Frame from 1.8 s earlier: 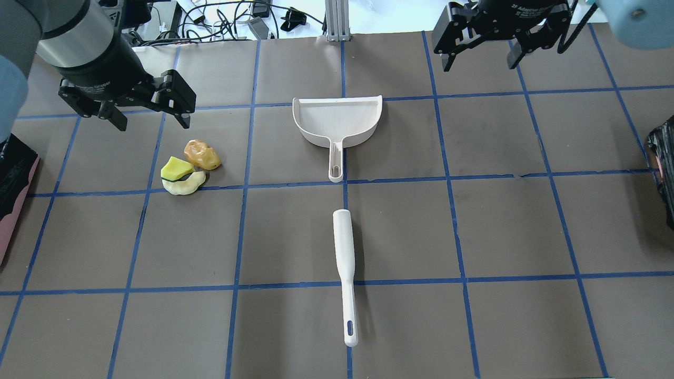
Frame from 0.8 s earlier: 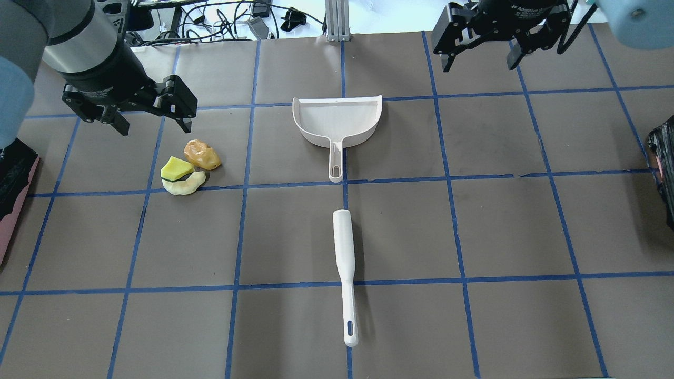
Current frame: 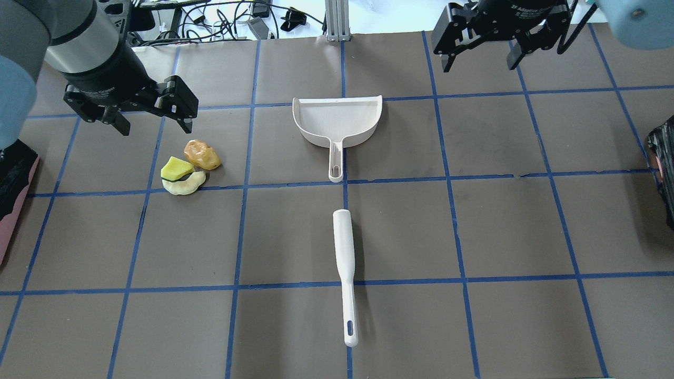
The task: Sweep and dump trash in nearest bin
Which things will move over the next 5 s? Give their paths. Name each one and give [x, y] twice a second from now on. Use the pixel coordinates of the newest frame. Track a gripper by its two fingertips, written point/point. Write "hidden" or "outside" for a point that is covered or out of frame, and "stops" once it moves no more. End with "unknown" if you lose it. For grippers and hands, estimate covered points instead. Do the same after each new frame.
robot's left gripper: [133, 131]/[189, 129] [133, 131]/[189, 128] [133, 131]/[189, 128] [134, 131]/[190, 129] [154, 112]/[205, 109] [204, 100]/[250, 95] [255, 106]/[296, 102] [294, 126]/[332, 122] [311, 147]/[347, 145] [318, 159]/[351, 159] [329, 162]/[344, 162]
robot's right gripper: [448, 66]/[508, 64] [448, 66]/[508, 64] [448, 66]/[508, 64] [448, 66]/[508, 65] [446, 73]/[507, 72] [419, 131]/[478, 130] [373, 204]/[429, 198] [348, 255]/[399, 248] [343, 297]/[390, 292] [333, 321]/[377, 314] [328, 328]/[372, 323]

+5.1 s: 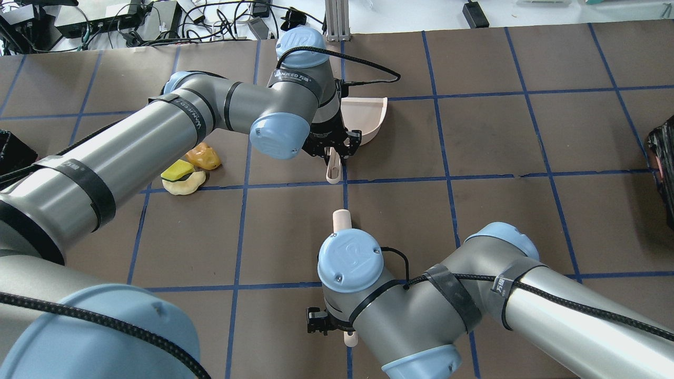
white dustpan: [341, 125] [328, 113] [295, 95] [259, 88] [231, 101] [188, 125] [137, 152] [91, 176] [89, 178] [95, 170] [109, 163]
white hand brush: [345, 273] [345, 273] [345, 272] [345, 268] [351, 255] [326, 236] [279, 215] [233, 195] [191, 192] [160, 186] [151, 184]
robot's left gripper: [330, 163]/[343, 162] [324, 156]/[337, 156] [273, 131]/[286, 132] [223, 121]/[235, 125] [179, 127]/[187, 136] [117, 136]/[119, 148] [54, 153]/[52, 165] [16, 166]/[11, 179] [17, 165]/[11, 177] [27, 155]/[22, 166] [54, 144]/[50, 155]
robot's right gripper: [328, 329]/[372, 324] [334, 330]/[367, 328] [342, 331]/[358, 330] [344, 326]/[357, 326] [342, 317]/[355, 319] [327, 291]/[340, 297] [297, 267]/[307, 276] [251, 250]/[260, 259] [207, 246]/[214, 255] [173, 240]/[181, 248] [157, 236]/[165, 243]

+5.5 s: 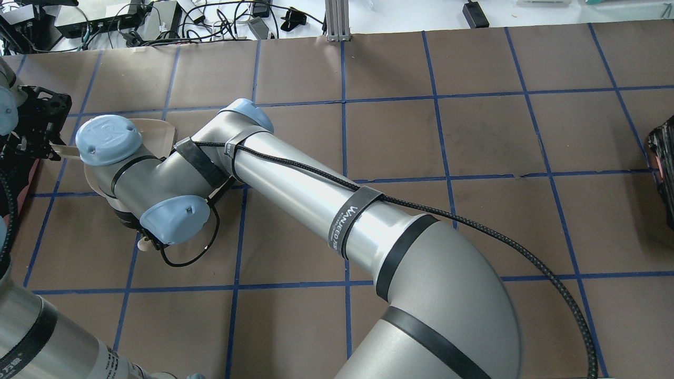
white dustpan: [124, 162] [126, 163] [128, 163] [130, 163] [128, 161] [110, 158] [67, 159] [40, 160] hidden hidden hidden
white hand brush: [147, 186] [150, 188] [152, 190] [155, 184] [176, 172] [229, 177] [300, 229] [342, 259] stops
golden bread roll: hidden hidden [134, 140] hidden hidden [108, 142] [63, 143] [36, 144] hidden hidden hidden
yellow sponge piece: hidden hidden hidden hidden hidden [111, 164] [66, 167] [39, 168] hidden hidden hidden
pale curved food scrap: hidden hidden hidden hidden hidden [120, 184] [75, 188] [48, 189] hidden hidden hidden
robot's left gripper: [62, 147]/[58, 158] [67, 150]/[63, 160] [67, 150]/[63, 160] [70, 151]/[66, 161] [72, 150]/[68, 161] [56, 154]/[53, 165] [8, 157]/[3, 169] outside outside outside outside
robot's right gripper: [153, 238]/[162, 245] [147, 235]/[157, 241] [143, 237]/[156, 239] [147, 240]/[160, 238] [163, 224]/[176, 224] [231, 228]/[244, 228] [315, 285]/[328, 283] [344, 323]/[358, 323] [337, 315]/[351, 316] [335, 311]/[348, 313] [335, 310]/[348, 312]

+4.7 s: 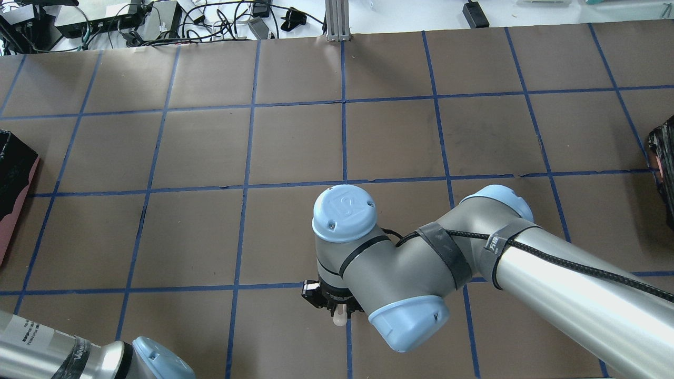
white dustpan: hidden hidden hidden hidden hidden hidden hidden hidden [34, 60] [89, 47] [137, 41]
robot's left gripper: outside outside outside outside outside outside outside outside outside [14, 61]/[21, 73] [74, 69]/[84, 79]
robot's right gripper: [335, 311]/[348, 313] [334, 309]/[347, 310] [326, 299]/[353, 302] [318, 242]/[352, 243] [352, 144]/[396, 141] [427, 102]/[476, 99] [435, 92]/[493, 91] [452, 76]/[513, 76] [455, 83]/[517, 83] [458, 95]/[521, 94] [459, 105]/[521, 104]

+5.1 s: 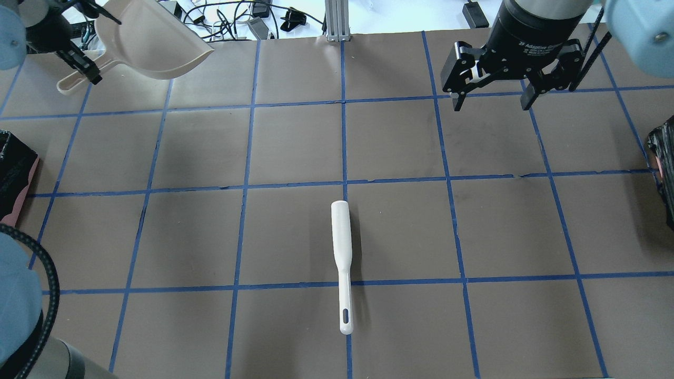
white dustpan: [145, 40] [215, 47] [271, 59] [316, 83] [335, 104] [344, 116] stops
robot's left gripper: [89, 71]/[100, 79] [173, 78]/[185, 83] [244, 99]/[257, 101] [291, 121]/[304, 121] [318, 139]/[331, 139] [330, 148]/[343, 148] [331, 150]/[344, 150] [331, 151]/[345, 150] [329, 152]/[349, 151] [318, 139]/[357, 138] [280, 133]/[319, 133]

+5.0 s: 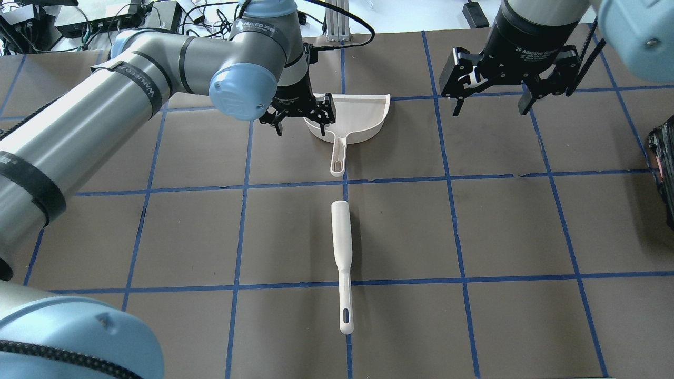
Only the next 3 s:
robot's left gripper: [284, 133]/[324, 132] [234, 133]/[275, 131] [189, 138]/[235, 139] [153, 152]/[209, 154] [133, 148]/[192, 151] [118, 141]/[175, 145] [119, 143]/[175, 147]

